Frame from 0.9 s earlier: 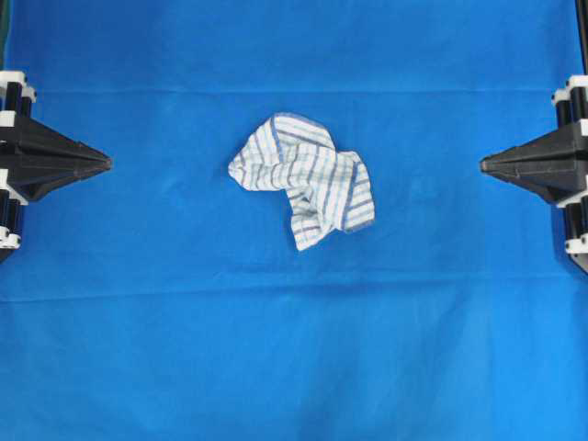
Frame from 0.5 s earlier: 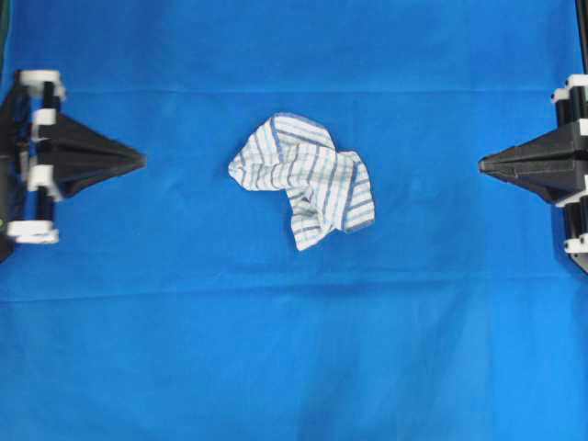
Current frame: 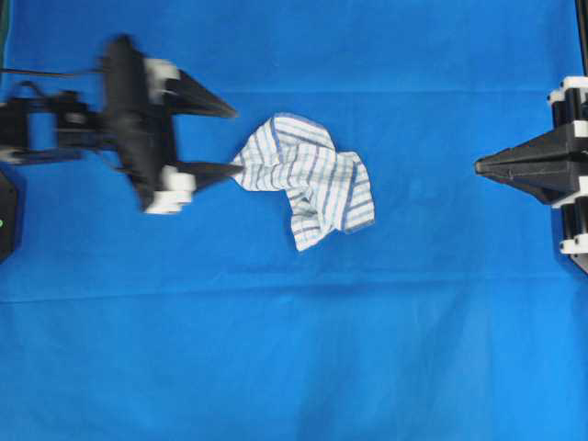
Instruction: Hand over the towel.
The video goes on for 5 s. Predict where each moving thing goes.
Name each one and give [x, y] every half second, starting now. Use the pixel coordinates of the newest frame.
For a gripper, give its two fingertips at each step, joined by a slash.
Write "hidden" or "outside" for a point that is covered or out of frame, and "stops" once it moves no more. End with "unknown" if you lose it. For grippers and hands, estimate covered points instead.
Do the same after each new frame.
white towel with blue stripes: [308, 176] [308, 176] [312, 177] [310, 176] [273, 166] [273, 174] [266, 174] [247, 175] [240, 171] [270, 169] [317, 170]
robot's left gripper: [238, 103]/[246, 169] [278, 148]/[286, 205] [280, 155]/[286, 193] [287, 143]/[288, 150] [264, 136]/[265, 145] [247, 135]/[247, 144] [247, 135]/[247, 144] [247, 135]/[247, 145] [246, 137]/[246, 146] [246, 137]/[247, 146] [237, 100]/[238, 182]
robot's right gripper: [472, 192]/[470, 169] [464, 194]/[462, 172] [461, 194]/[459, 173] [456, 197]/[454, 175] [455, 190]/[453, 169] [442, 182]/[441, 160] [330, 205]/[335, 131] [244, 203]/[252, 131] [241, 181]/[246, 145] [244, 177]/[247, 155] [273, 173]/[275, 151]

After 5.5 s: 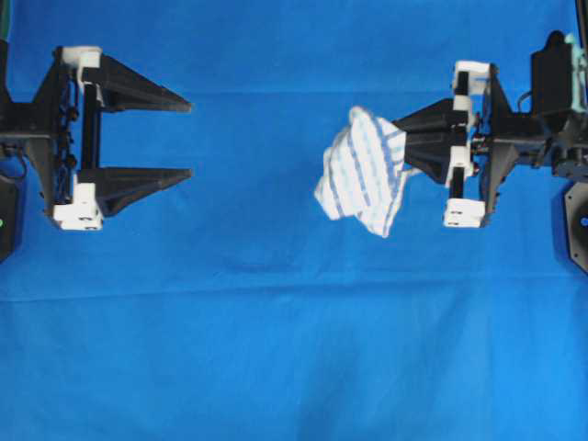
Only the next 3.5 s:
white towel with blue stripes: [363, 171] [343, 158] [327, 167] [315, 174] stops
robot's left gripper: [183, 91]/[182, 177] [178, 92]/[177, 178] [178, 94]/[177, 179] [179, 96]/[177, 181] [179, 96]/[178, 181] [179, 97]/[178, 182] [178, 93]/[178, 177] [138, 93]/[136, 177]
robot's right gripper: [361, 163]/[363, 141] [344, 148]/[347, 128] [300, 182]/[303, 165] [295, 187]/[298, 170] [288, 201]/[299, 145] [304, 170]/[316, 101] [341, 156]/[352, 81] [391, 157]/[401, 79]

